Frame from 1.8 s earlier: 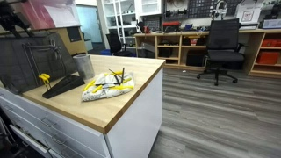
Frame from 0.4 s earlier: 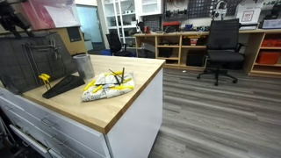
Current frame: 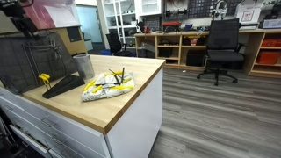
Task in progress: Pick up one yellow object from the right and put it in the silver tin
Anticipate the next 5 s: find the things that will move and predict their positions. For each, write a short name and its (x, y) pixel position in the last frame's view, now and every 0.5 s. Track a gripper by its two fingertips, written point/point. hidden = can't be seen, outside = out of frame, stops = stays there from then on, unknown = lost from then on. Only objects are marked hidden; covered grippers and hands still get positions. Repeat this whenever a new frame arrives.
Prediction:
gripper: (39, 40)/(31, 39) (54, 47)/(49, 44) (65, 51)/(63, 47) (69, 56)/(71, 51) (69, 55)/(71, 50) (73, 64)/(77, 58) (76, 74)/(77, 68) (79, 78)/(76, 72) (81, 78)/(77, 73) stops

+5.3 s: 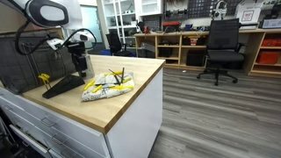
gripper: (84, 77)/(79, 72) (88, 83)/(82, 78) (88, 84)/(82, 80) (88, 83)/(82, 78) (89, 85)/(82, 80) (89, 85)/(81, 82) (90, 85)/(82, 82) (92, 89)/(84, 87) (94, 88)/(87, 86) (95, 83)/(84, 83) (91, 84)/(77, 84)

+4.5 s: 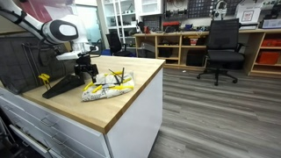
gripper: (94, 83)/(83, 83) (90, 84)/(77, 84) (88, 87)/(75, 87) (86, 87)/(81, 88) (88, 88)/(81, 89) (88, 90)/(82, 90) (88, 89)/(84, 90) (91, 79)/(88, 80) (85, 81)/(81, 82) (79, 87)/(71, 89) (83, 84)/(68, 86)

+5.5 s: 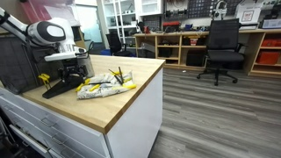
gripper: (84, 84)/(68, 86) (84, 84)/(73, 86) (82, 85)/(79, 86) (83, 85)/(80, 86) (84, 83)/(81, 83) (84, 69)/(82, 69) (87, 71)/(81, 70) (92, 76)/(80, 75) (91, 82)/(80, 80) (93, 88)/(83, 85) (93, 88)/(83, 86)

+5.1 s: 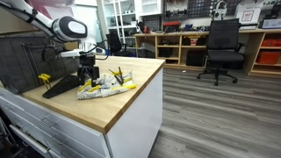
small yellow T-handle hex key: (96, 88) (96, 88) (96, 88) (96, 88) (96, 88) (96, 86) (92, 74) (86, 57) (82, 48) (78, 44) (77, 42)
gripper: (93, 87)/(83, 86) (95, 86)/(85, 86) (96, 88)/(87, 88) (95, 90)/(89, 90) (92, 91)/(90, 91) (92, 90)/(90, 90) (88, 76)/(86, 76) (81, 59)/(80, 58) (76, 50)/(74, 49) (72, 44)/(70, 42) (69, 34)/(67, 32)

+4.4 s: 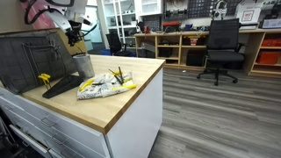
small yellow T-handle hex key: (78, 44) (78, 43) (77, 41) (77, 42) (76, 43) (76, 44) (77, 48) (77, 53) (78, 54) stops
gripper: (72, 46)/(71, 44) (69, 35)/(68, 33) (67, 35)/(65, 33) (70, 40)/(69, 38) (71, 43)/(69, 41) (73, 46)/(72, 43) (75, 49)/(72, 46) (80, 54)/(73, 43) (88, 54)/(78, 44) (94, 56)/(84, 49) (89, 56)/(82, 51)

